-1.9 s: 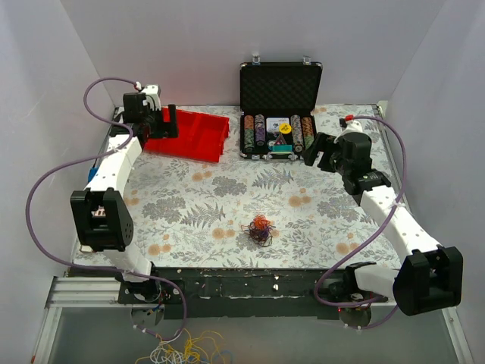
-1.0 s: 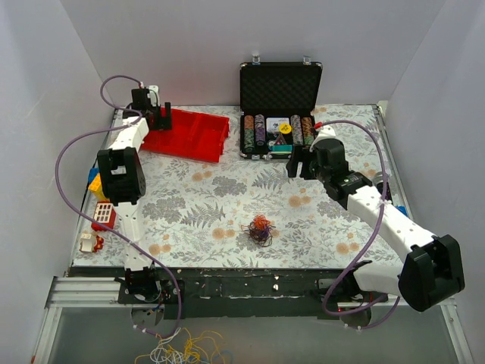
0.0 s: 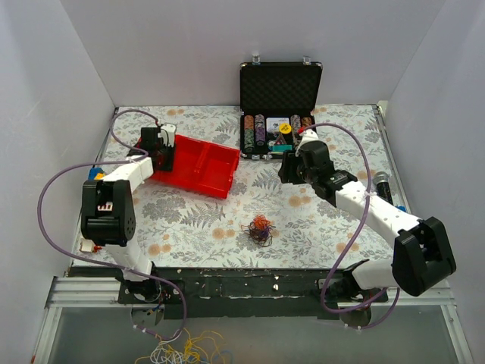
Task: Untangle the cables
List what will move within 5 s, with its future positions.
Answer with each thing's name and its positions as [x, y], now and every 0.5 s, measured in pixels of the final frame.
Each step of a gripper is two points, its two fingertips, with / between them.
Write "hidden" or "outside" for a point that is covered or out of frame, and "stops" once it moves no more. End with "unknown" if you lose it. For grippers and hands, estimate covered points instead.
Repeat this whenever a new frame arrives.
red three-compartment tray: [187, 164] [204, 175] [216, 182] [224, 186] [233, 189] [237, 188] stops
thin orange cable: [258, 226] [258, 226] [258, 226] [258, 226] [258, 226] [258, 226] [258, 226] [258, 225] [254, 237] [257, 242] [255, 245]
thin orange cable: [261, 223] [261, 223] [261, 223] [261, 223] [261, 223] [261, 223] [261, 223] [261, 221] [254, 234] [257, 240] [254, 243]
thin brown cable: [260, 235] [260, 235] [260, 235] [260, 235] [260, 235] [260, 235] [260, 235] [259, 235] [258, 245] [261, 251] [259, 252]
thin purple cable: [260, 234] [260, 234] [260, 234] [260, 234] [260, 234] [260, 234] [260, 234] [260, 233] [259, 244] [261, 249] [260, 250]
robot's left gripper: [165, 164]/[172, 166] [182, 176]/[189, 177] [191, 189]/[198, 189] [195, 189]/[205, 190] [206, 199]/[225, 204] [210, 174]/[233, 183] [215, 189]/[235, 202] [214, 194]/[234, 208] [222, 202]/[239, 218] [240, 221]/[251, 235] [251, 231]/[258, 237]
robot's right gripper: [279, 173]/[292, 172] [269, 181]/[285, 179] [259, 187]/[269, 186] [266, 178]/[269, 178] [282, 180]/[284, 180] [285, 176]/[305, 175] [272, 215]/[290, 208] [259, 229]/[275, 221] [264, 233]/[264, 233] [266, 239]/[266, 239] [264, 240]/[264, 240]

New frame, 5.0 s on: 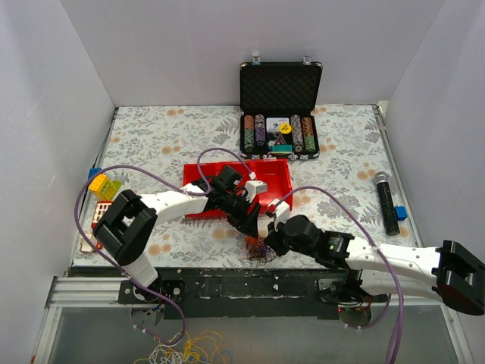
thin orange cable: [255, 245] [256, 240] [252, 235] [248, 232] [245, 232] [244, 233] [249, 238] [246, 232] [248, 233] [251, 235] [253, 236]
thin orange cable: [254, 243] [257, 240] [255, 236] [251, 233] [249, 233] [250, 238] [256, 244] [256, 241] [258, 240] stops
thin brown cable: [259, 253] [261, 252] [256, 246] [249, 242] [245, 240] [244, 242] [247, 243] stops
thin purple cable: [260, 250] [262, 250] [256, 244] [250, 241] [246, 240] [246, 242] [250, 247] [252, 249] stops
robot's left gripper: [251, 231]/[258, 237] [255, 229]/[255, 230] [250, 205]/[251, 206] [251, 203]/[252, 204] [253, 195]/[254, 197] [254, 153]/[255, 155] [208, 48]/[212, 51] [152, 10]/[169, 17] [230, 190]/[238, 213] [230, 214]/[227, 239] [240, 213]/[237, 228]
robot's right gripper: [264, 240]/[264, 240] [266, 241]/[266, 241] [271, 245]/[283, 235] [247, 228]/[260, 211] [236, 212]/[240, 208] [240, 233]/[247, 225] [252, 246]/[259, 238] [254, 247]/[261, 238] [256, 246]/[262, 239] stops

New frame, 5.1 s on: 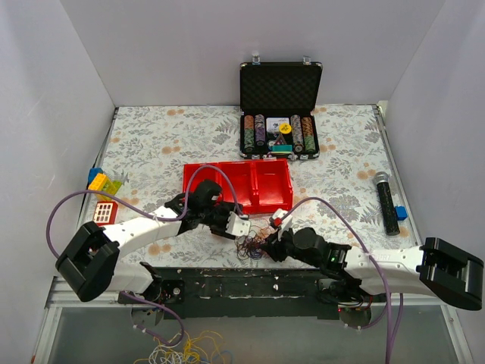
thin orange cable: [254, 237] [255, 237] [252, 225] [250, 213] [241, 173] [215, 141] [206, 124] [210, 122] [214, 120] [202, 117] [192, 120]
thin orange cable: [261, 240] [261, 240] [265, 247] [266, 249] stops
thin brown cable: [249, 246] [249, 245] [247, 236] stops
robot's left gripper: [239, 215]/[235, 230] [239, 217]/[239, 219] [243, 175]/[243, 178] [241, 172]/[241, 175] [220, 121]/[222, 124] [180, 72]/[184, 75] [150, 26]/[155, 28] [145, 13]/[149, 15] [184, 55]/[187, 56] [175, 54]/[178, 55] [158, 72]/[161, 73]
robot's right gripper: [259, 245]/[264, 240] [262, 243]/[267, 236] [254, 222]/[271, 204] [238, 208]/[251, 196] [238, 225]/[246, 217] [238, 236]/[246, 227] [238, 235]/[253, 219] [241, 237]/[256, 222] [246, 239]/[261, 224] [249, 240]/[263, 226] [251, 240]/[265, 225]

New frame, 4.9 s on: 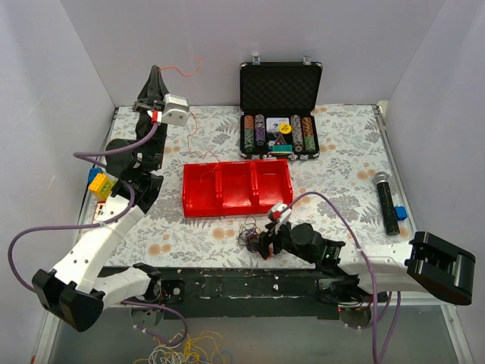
thin orange cable: [192, 118] [192, 129] [202, 157] [202, 176] [202, 184] [202, 186] [202, 186] [202, 186] hidden [202, 186] hidden
robot's left gripper: [156, 65]/[159, 66] [168, 83]/[171, 84] [189, 126]/[191, 127] [195, 151]/[197, 152] [192, 170]/[193, 171] [192, 182]/[194, 183] [194, 165]/[214, 182] [238, 202]/[242, 224] [249, 208]/[248, 223] [252, 219]/[250, 228] [251, 219]/[251, 221]
robot's right gripper: [250, 241]/[264, 226] [255, 241]/[269, 227] [255, 238]/[270, 225] [257, 237]/[272, 224] [258, 236]/[274, 223] [260, 238]/[275, 225] [261, 237]/[277, 224] [262, 236]/[277, 224] [264, 237]/[277, 226] stops

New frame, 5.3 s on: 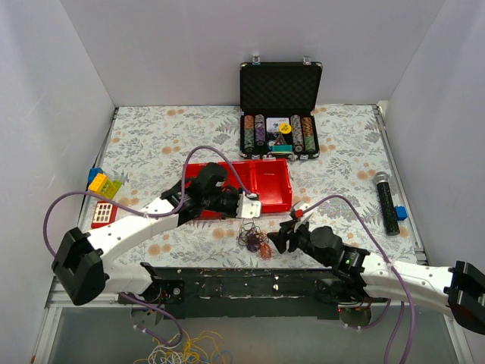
thin orange cable: [264, 250] [264, 250] [264, 250] [264, 251] [264, 251] [259, 247] [253, 243] stops
thin brown cable: [251, 235] [251, 237] [251, 237] [253, 235] [257, 234] [259, 227] [261, 195] [255, 149] [232, 112] [221, 119] [238, 132]
thin purple cable: [253, 243] [253, 243] [253, 243] [254, 242] [257, 240] [258, 236] [260, 230] [264, 226] stops
robot's left gripper: [252, 209]/[252, 211] [245, 214]/[244, 230] [247, 219]/[246, 227] [249, 219]/[249, 220] [254, 203]/[254, 205] [260, 190]/[260, 193] [258, 157]/[258, 160] [248, 76]/[250, 79] [195, 15]/[199, 18] outside [227, 77]/[229, 78]
robot's right gripper: [268, 233]/[279, 224] [267, 233]/[278, 224] [266, 231]/[277, 222] [266, 230]/[279, 219] [259, 211]/[277, 195] [245, 213]/[259, 197] [250, 238]/[262, 225] [254, 244]/[266, 233] [256, 244]/[267, 233] [257, 244]/[268, 234] [259, 239]/[270, 229]

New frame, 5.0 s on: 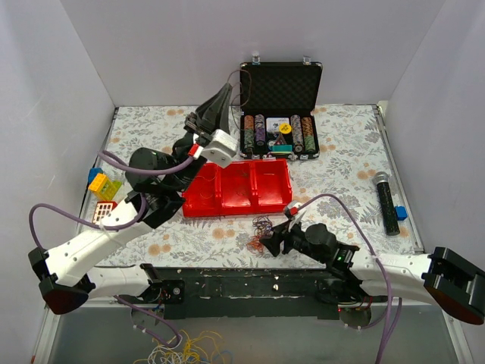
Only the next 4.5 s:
thin brown cable: [239, 133] [240, 137] [237, 143] [235, 152] [236, 178] [236, 187] [236, 192] hidden hidden hidden
thin purple cable: [263, 227] [267, 228] [267, 228] [267, 228] [267, 228] [268, 229] [269, 229] [270, 230] [271, 234] [273, 235]
robot's left gripper: [230, 83]/[232, 85] [232, 96]/[235, 98] [228, 101]/[231, 103] [229, 116]/[231, 117] [231, 152]/[232, 154] [234, 168]/[235, 170] [231, 158]/[244, 179] [265, 191]/[268, 221] [275, 208]/[275, 223] [281, 208]/[281, 224]
robot's right gripper: [260, 239]/[271, 229] [265, 239]/[276, 230] [265, 239]/[276, 230] [265, 239]/[276, 230] [265, 238]/[277, 229] [267, 239]/[278, 230] [268, 238]/[280, 230] [269, 236]/[280, 228] [270, 236]/[279, 229] [290, 218]/[303, 212]

